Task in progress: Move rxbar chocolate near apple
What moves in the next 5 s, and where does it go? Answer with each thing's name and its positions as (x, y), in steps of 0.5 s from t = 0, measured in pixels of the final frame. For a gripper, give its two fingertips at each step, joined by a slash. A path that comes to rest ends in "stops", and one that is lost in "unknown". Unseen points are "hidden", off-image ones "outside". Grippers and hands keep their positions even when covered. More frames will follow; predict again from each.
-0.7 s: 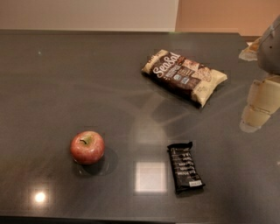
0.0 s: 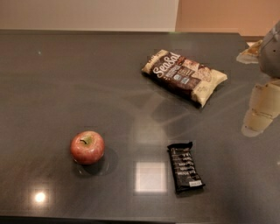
black chocolate RXBAR: (185, 167) (185, 167) (185, 167) (185, 167) (185, 167) (185, 167) (185, 170) (187, 171) (183, 165) (173, 156) (153, 149)
robot gripper: (238, 59)/(248, 134) (223, 74)/(238, 149) (208, 89)/(229, 163) (192, 106)/(218, 179) (179, 119)/(208, 194) (171, 130)/(201, 205) (168, 141)/(195, 205) (169, 150)/(188, 196) (165, 149)/(181, 185) (154, 142)/(170, 177) (135, 135)/(149, 169)

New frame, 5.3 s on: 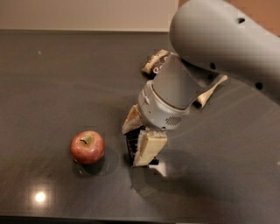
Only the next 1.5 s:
black chocolate RXBAR: (141, 146) (129, 141) (125, 137) (124, 135)
robot gripper: (123, 133)/(136, 165) (112, 129)/(123, 159) (110, 125)/(119, 155) (109, 123)/(118, 153)

